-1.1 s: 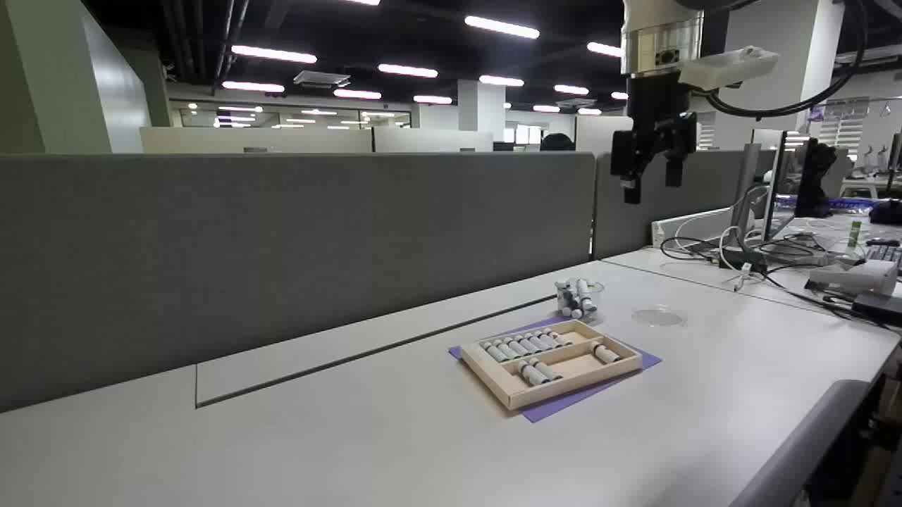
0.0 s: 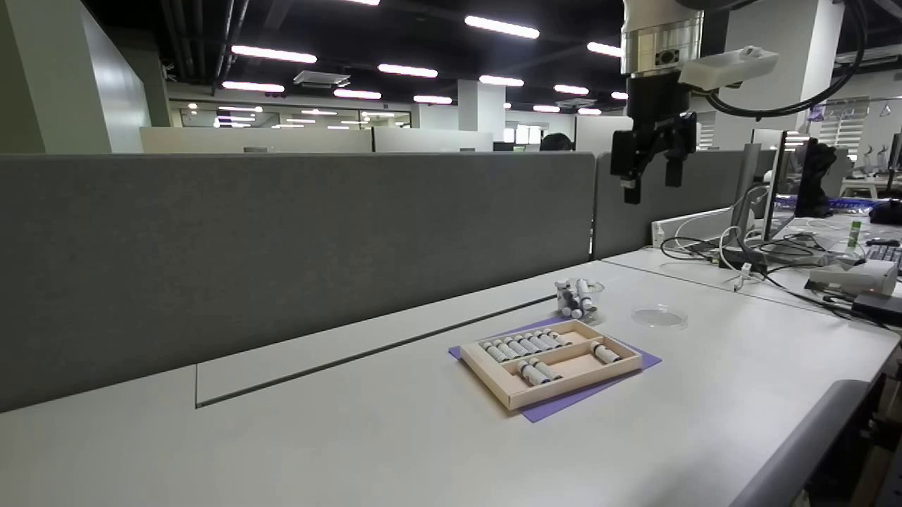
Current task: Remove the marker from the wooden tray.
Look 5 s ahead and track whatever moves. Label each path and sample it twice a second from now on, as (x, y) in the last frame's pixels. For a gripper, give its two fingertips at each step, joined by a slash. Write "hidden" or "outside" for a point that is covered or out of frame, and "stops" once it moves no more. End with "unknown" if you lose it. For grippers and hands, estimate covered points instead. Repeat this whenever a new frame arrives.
gripper: (669, 185)/(633, 201) (669, 185)/(633, 201) (663, 185)/(627, 200) (626, 227)/(593, 235) (585, 280)/(551, 288) (583, 319)/(548, 330) (584, 321)/(548, 331) (591, 337)/(558, 350) (587, 352)/(554, 366) (583, 355)/(550, 368) (574, 369)/(541, 382)

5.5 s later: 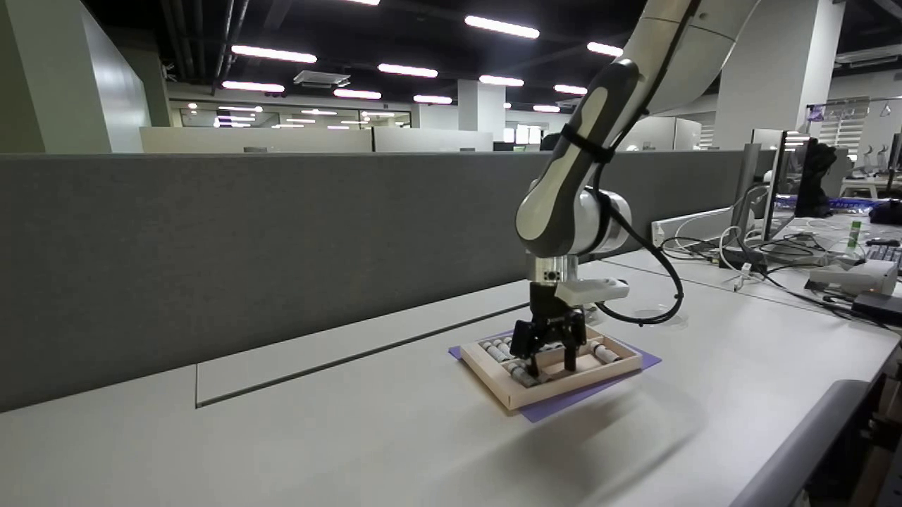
white and gray marker: (537, 373) (536, 374) (542, 369) (551, 360) (561, 339) (573, 309) (585, 283) (599, 263) (599, 262) (587, 274) (579, 284)
gripper: (568, 369)/(534, 380) (558, 371)/(523, 376) (549, 374)/(534, 376) (553, 371)/(545, 372) (558, 335)/(550, 334) (572, 303)/(564, 302) (586, 285)/(579, 285) (602, 262)/(595, 262) (601, 257)/(594, 258) (586, 271)/(580, 272) (584, 269)/(563, 270)

